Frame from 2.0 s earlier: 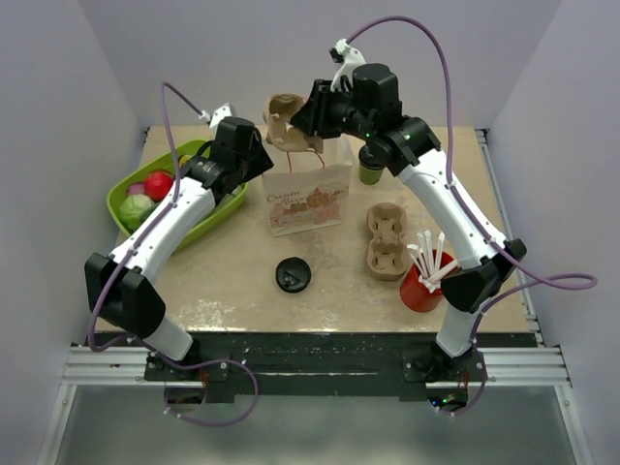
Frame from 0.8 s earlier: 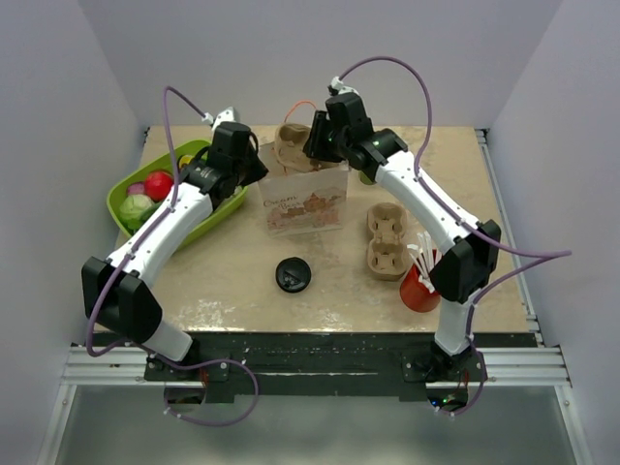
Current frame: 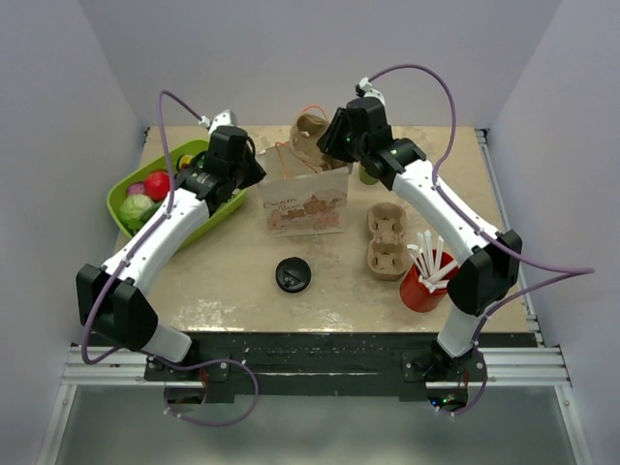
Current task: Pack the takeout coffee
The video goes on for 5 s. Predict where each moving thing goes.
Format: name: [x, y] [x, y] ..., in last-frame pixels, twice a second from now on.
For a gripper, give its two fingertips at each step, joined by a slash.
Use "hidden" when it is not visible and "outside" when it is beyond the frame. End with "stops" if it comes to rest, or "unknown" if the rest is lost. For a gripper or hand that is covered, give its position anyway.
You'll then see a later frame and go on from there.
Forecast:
brown pulp cup carrier: [316, 145] [325, 141] [317, 154] [310, 177] [310, 192] [313, 199] [314, 203] hidden hidden hidden hidden
paper bag with orange handles: [304, 189] [305, 193] [305, 194] [308, 200] [314, 205] [320, 207] [322, 207] [320, 207] [317, 206] [312, 205] [307, 204]
robot's right gripper: [321, 142]/[331, 146] [331, 142]/[340, 146] [321, 157]/[331, 160] [317, 177]/[328, 177] [319, 193]/[330, 192] [326, 206]/[336, 204] [323, 207]/[338, 204] [319, 200]/[344, 196] [310, 162]/[348, 158] [373, 120]/[413, 122] [400, 123]/[436, 127]

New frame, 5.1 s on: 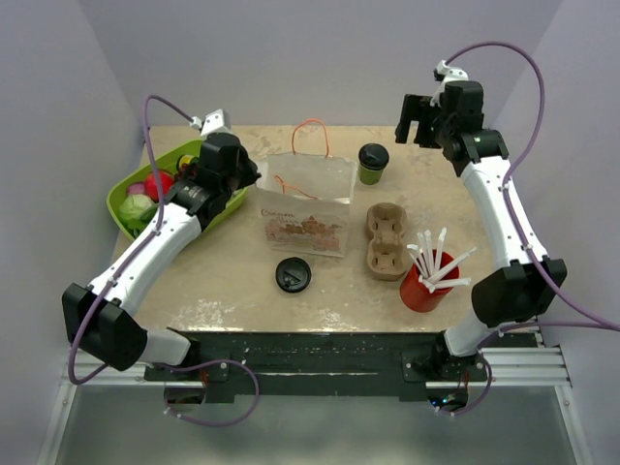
brown pulp cup carrier: hidden hidden hidden [297, 190] [301, 183] [317, 214] [315, 218] hidden hidden hidden hidden
paper bag with orange handles: [306, 203] [303, 201] [301, 196] [303, 186] [310, 188] [322, 208] [317, 209] [310, 207] stops
robot's left gripper: [253, 166]/[255, 165] [256, 160]/[256, 160] [265, 150]/[265, 150] [281, 133]/[281, 133] [294, 139]/[294, 139] [299, 163]/[299, 163] [280, 144]/[300, 153] [243, 128]/[279, 128] [220, 162]/[256, 153] [229, 166]/[264, 158] [243, 173]/[276, 166]
robot's right gripper: [397, 131]/[432, 133] [386, 136]/[420, 135] [325, 157]/[353, 136] [320, 170]/[344, 147] [323, 192]/[346, 169] [328, 184]/[356, 161] [342, 156]/[380, 141] [335, 172]/[367, 159] [327, 184]/[356, 166] [327, 184]/[355, 167] [335, 182]/[344, 177]

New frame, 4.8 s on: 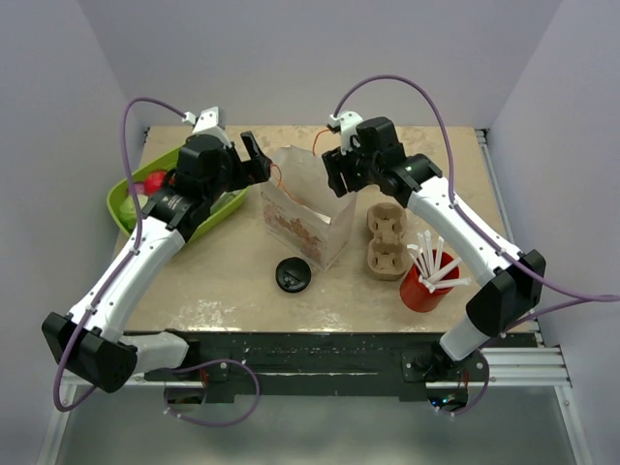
paper bag with orange handles: [307, 206] [309, 205] [313, 194] [314, 186] [311, 197] [309, 191] stops
robot's left gripper: [237, 170]/[270, 161] [252, 175]/[283, 167] [255, 166]/[286, 159] [255, 165]/[287, 158] [265, 169]/[295, 162] [284, 156]/[288, 155] [275, 156]/[294, 151] [255, 156]/[287, 149] [254, 161]/[287, 155] stops
robot's right gripper: [331, 183]/[350, 171] [338, 183]/[339, 183] [343, 179]/[343, 178] [337, 174]/[337, 174] [324, 175]/[350, 175] [358, 131]/[396, 130] [378, 139]/[414, 131] [375, 165]/[390, 149] [368, 163]/[377, 151] [364, 164]/[368, 159] [369, 158]/[369, 158]

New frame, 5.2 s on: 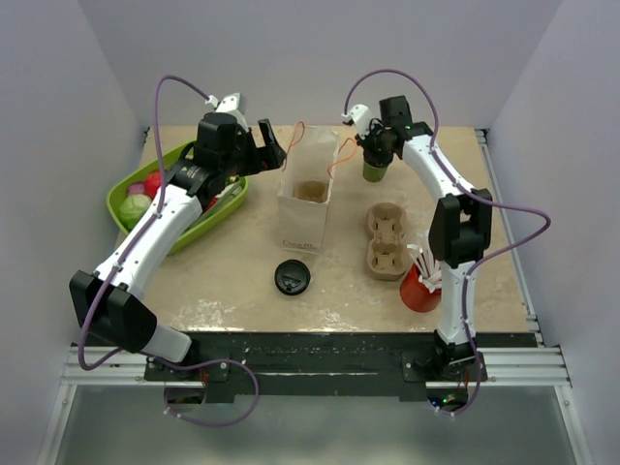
green lidded coffee cup: [376, 162] [377, 136] [348, 113] [312, 151] [310, 173] [312, 176] [311, 174] [314, 175] [315, 179] stops
robot's left gripper: [252, 160]/[284, 154] [255, 158]/[287, 152] [227, 151]/[260, 141] [215, 157]/[249, 146] [212, 160]/[246, 148] stops
robot's right gripper: [369, 158]/[369, 157] [379, 131]/[380, 131] [348, 105]/[348, 104] [306, 147]/[306, 147] [306, 170]/[306, 170] [302, 169]/[302, 169] [305, 165]/[305, 165] [308, 167]/[308, 167] [307, 171]/[308, 171] stops

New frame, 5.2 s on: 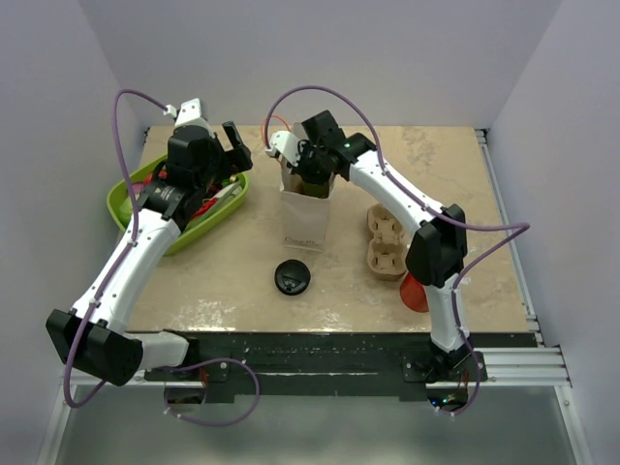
white wrapped straw: hidden hidden hidden hidden [438, 260] [438, 260] [438, 260] [442, 254] [450, 190] [378, 154] [307, 181]
robot's left gripper: [214, 161]/[248, 151] [214, 161]/[248, 151] [216, 163]/[250, 153] [219, 163]/[253, 154] [224, 162]/[257, 154] [229, 160]/[262, 153] [229, 161]/[261, 154] [228, 161]/[261, 154] [228, 163]/[260, 156] [227, 163]/[260, 156] [223, 163]/[256, 155]
robot's right gripper: [309, 176]/[309, 176] [307, 179]/[308, 177] [307, 182]/[310, 172] [306, 168]/[316, 147] [316, 140]/[345, 109] [433, 170]/[475, 177] [433, 220]/[463, 230] [441, 235]/[447, 237] [479, 160]/[479, 160] [382, 54]/[382, 54] [293, 147]/[303, 142]

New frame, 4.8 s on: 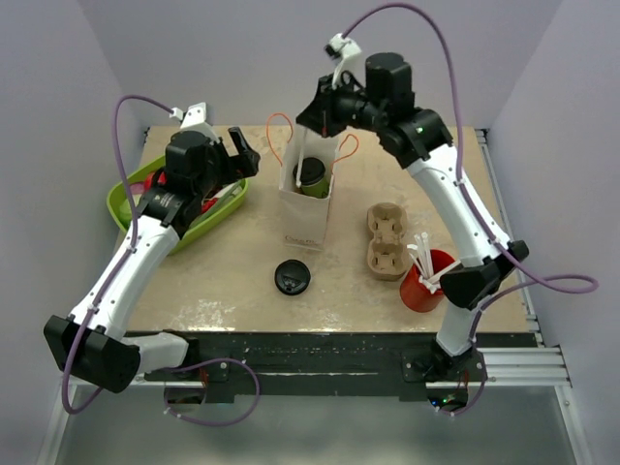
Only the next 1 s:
white wrapped straw: [301, 157] [316, 187] [326, 193]
robot's left gripper: [224, 162]/[257, 155] [221, 163]/[255, 155] [213, 181]/[247, 170]
robot's right gripper: [300, 116]/[300, 116] [298, 149]/[328, 135] [430, 146]/[464, 158]

